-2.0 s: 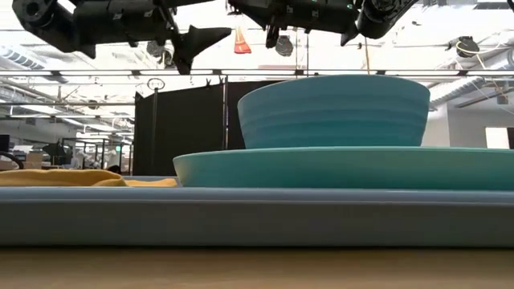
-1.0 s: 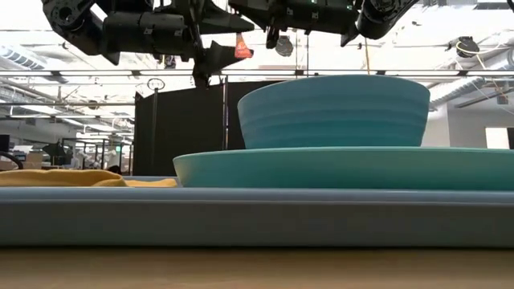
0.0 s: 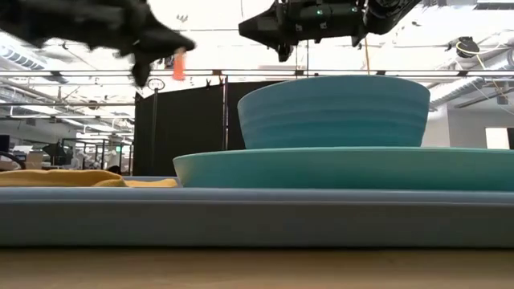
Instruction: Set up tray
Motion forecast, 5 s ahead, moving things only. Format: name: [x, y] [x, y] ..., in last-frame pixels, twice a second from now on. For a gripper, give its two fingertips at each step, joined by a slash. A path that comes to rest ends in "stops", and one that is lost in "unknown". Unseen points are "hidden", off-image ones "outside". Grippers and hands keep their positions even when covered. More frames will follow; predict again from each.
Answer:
fork with orange handle: [180, 61] [129, 95] [79, 130] [39, 157] [39, 170] [39, 178] hidden hidden hidden hidden hidden
yellow cloth napkin: [80, 181] [80, 181] [80, 181] [80, 181] [80, 181] [84, 181] [93, 181] [98, 181] stops
robot's left gripper: [197, 42]/[197, 42] [121, 90]/[121, 90] [56, 151]/[57, 151] [53, 172]/[54, 171] [51, 187]/[70, 165] [27, 200]/[69, 150] [48, 192]/[88, 150] [36, 196]/[78, 158] [56, 157]/[85, 119] [127, 28]/outside [129, 7]/outside
robot's right gripper: [241, 28]/[241, 32] [267, 15]/[267, 18] outside/[301, 0] outside outside outside outside outside/[307, 1] [307, 1]/[307, 4] [343, 30]/[343, 33] [440, 110]/[442, 113]

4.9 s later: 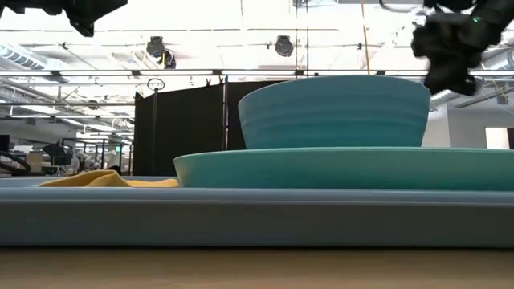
spoon with orange handle: hidden hidden hidden hidden hidden hidden hidden hidden [329, 16] [304, 20] [278, 25]
robot's left gripper: outside [134, 30]/[123, 13] [129, 33]/[117, 17] [130, 38]/[119, 22] [130, 41]/[118, 25] [130, 41]/[118, 25] [130, 42]/[119, 27] [130, 42]/[119, 26] [130, 37]/[120, 17] [133, 44]/[125, 16] [146, 29]/outside
robot's right gripper: [417, 96]/[418, 99] [474, 135]/[477, 138] outside [493, 163]/[497, 168] [502, 167]/[510, 173] [476, 184]/[490, 197] [462, 198]/[463, 198] [396, 150]/[396, 150] [366, 42]/[366, 42] [337, 45]/[337, 45] [324, 59]/[324, 59]

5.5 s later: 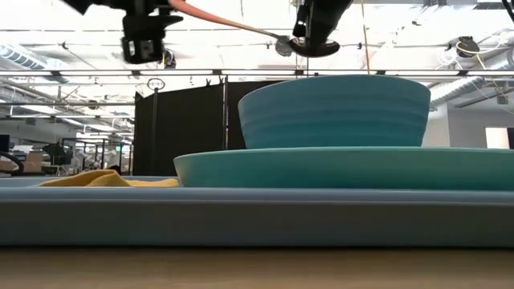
spoon with orange handle: [252, 29] [252, 25] [252, 22] [251, 40] [239, 51] [208, 54] [151, 97] [110, 131] [85, 128] [72, 129] [63, 147]
blue-grey tray: [273, 214] [273, 214] [273, 214] [273, 214] [273, 214] [273, 214] [273, 214] [263, 215] [250, 217] [245, 218] [245, 218]
green plate: [361, 170] [361, 170] [361, 170] [361, 170] [361, 170] [361, 170] [361, 170] [340, 170] [307, 169] [296, 169] [296, 169]
ribbed teal bowl: [334, 120] [334, 120] [334, 120] [334, 120] [334, 120] [334, 120] [334, 120] [316, 118] [290, 115] [281, 114] [281, 114]
yellow cloth napkin: [101, 181] [101, 181] [101, 181] [101, 181] [101, 181] [101, 181] [101, 181] [80, 181] [54, 181] [47, 181] [47, 181]
robot's left gripper: [180, 20]/outside [212, 40]/outside [212, 58]/[214, 11] [218, 48]/[218, 44] [223, 64]/[223, 63] [200, 62]/[200, 61] [141, 97]/[141, 96] [107, 129]/[108, 128] [83, 149]/[84, 148] [68, 109]/[68, 108] [27, 154]/[28, 153]
robot's right gripper: [310, 56]/[310, 56] [309, 49]/[309, 49] [306, 49]/[306, 49] [305, 53]/[305, 53] [295, 42]/[295, 44] outside outside outside outside outside outside

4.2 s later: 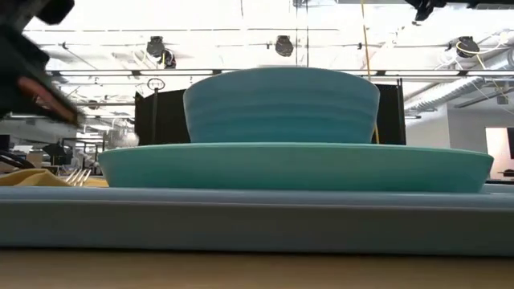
spoon with orange handle: [77, 119] [68, 136] [60, 154] [55, 170] [68, 178] [76, 184] stops
blue-grey tray: [245, 218] [245, 218] [245, 218] [246, 217] [254, 216] [260, 216] stops
green plate: [296, 169] [296, 169] [296, 169] [299, 169] [318, 169] [332, 169] stops
ribbed teal bowl: [281, 114] [281, 114] [281, 114] [284, 114] [298, 116] [308, 117] stops
yellow cloth napkin: [47, 181] [47, 181] [47, 181] [51, 182] [75, 183] [89, 184] stops
robot's left gripper: [75, 120]/[76, 118] [37, 125]/[38, 124] [21, 170]/[23, 169] [43, 178]/[44, 177] [35, 196]/[58, 178] [37, 200]/[74, 165] [20, 194]/[60, 161] [87, 103]/[103, 73] [129, 36]/[135, 19] [127, 38]/[133, 25] [126, 36]/[131, 23]
robot's right gripper: outside outside outside outside outside outside outside outside [416, 24]/[414, 26] outside outside

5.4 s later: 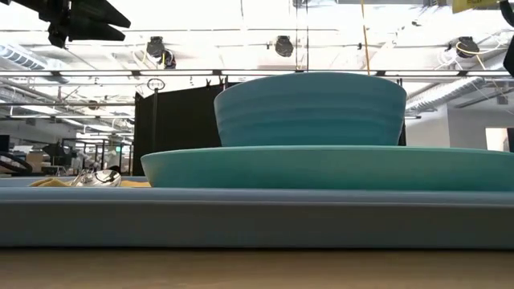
robot's right gripper: outside outside outside outside outside outside outside outside outside outside [503, 214]/[504, 215]

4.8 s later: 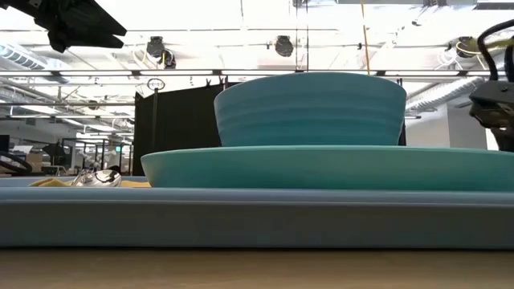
fork with orange handle: [71, 183] [71, 183] [69, 183] [68, 183] [67, 183] [63, 183] [61, 183] [58, 182] [50, 181] [44, 181] [44, 181]
spoon with orange handle: [76, 184] [76, 184] [74, 184] [73, 184] [71, 185] [67, 184] [66, 184] [63, 183] [55, 182] [48, 181] [48, 181]
blue-grey tray: [261, 215] [261, 215] [260, 215] [258, 216] [257, 216] [254, 216] [252, 216] [243, 214] [229, 212] [217, 210] [217, 210]
green plate: [335, 169] [335, 169] [332, 170] [329, 170] [326, 170] [319, 170] [316, 169] [295, 169] [260, 169] [232, 169] [232, 169]
ribbed teal bowl: [310, 117] [310, 117] [308, 117] [306, 117] [304, 117] [299, 117] [297, 116] [282, 116] [256, 119] [236, 120] [236, 120]
yellow cloth napkin: [87, 184] [87, 184] [84, 184] [81, 184] [78, 185] [70, 185] [67, 185] [51, 184] [42, 184] [35, 184] [35, 184]
robot's right gripper: [500, 218]/[501, 219] [506, 215]/[512, 219] [490, 192]/outside [472, 215]/[495, 231] [490, 252]/[494, 254] [503, 244]/[503, 244] [439, 176]/[439, 178] [442, 203]/[442, 203] [405, 209]/[406, 209] [420, 167]/[420, 167] outside

